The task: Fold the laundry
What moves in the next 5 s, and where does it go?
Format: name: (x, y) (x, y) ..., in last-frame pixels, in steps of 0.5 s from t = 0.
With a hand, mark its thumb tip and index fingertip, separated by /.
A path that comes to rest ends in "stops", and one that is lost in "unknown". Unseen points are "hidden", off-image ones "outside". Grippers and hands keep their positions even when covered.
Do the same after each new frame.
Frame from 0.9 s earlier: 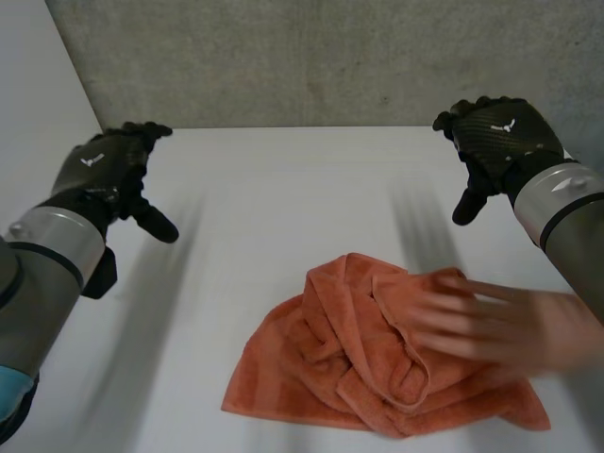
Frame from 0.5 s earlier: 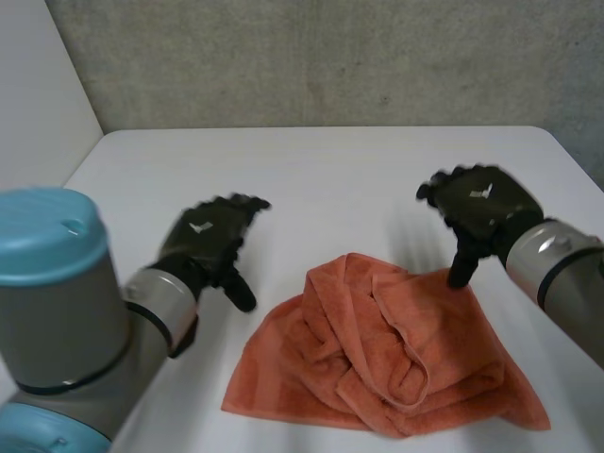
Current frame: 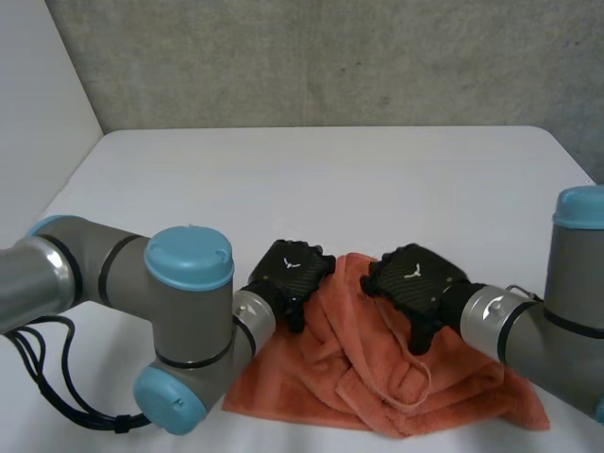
orange towel: (382, 353) (372, 228) (319, 175) (311, 265) (311, 267) (311, 267) (311, 266) (307, 253) (301, 247) (294, 252) (286, 257)
left robot hand: (296, 327)/(331, 267) (270, 127)/(286, 85) (232, 211)/(248, 167) (233, 353)/(261, 261) (223, 271)/(258, 231) (221, 287)/(254, 253) (218, 290)/(246, 265) (147, 274)/(166, 249) (94, 265)/(105, 237) (90, 270)/(101, 243) (86, 275)/(97, 248)
right robot hand: (416, 350)/(366, 289) (458, 143)/(440, 110) (434, 178)/(419, 152) (465, 268)/(449, 241) (462, 284)/(443, 254) (462, 286)/(443, 255) (462, 287)/(444, 257) (479, 287)/(464, 264) (490, 291)/(479, 273) (484, 303)/(478, 285) (479, 314)/(478, 296)

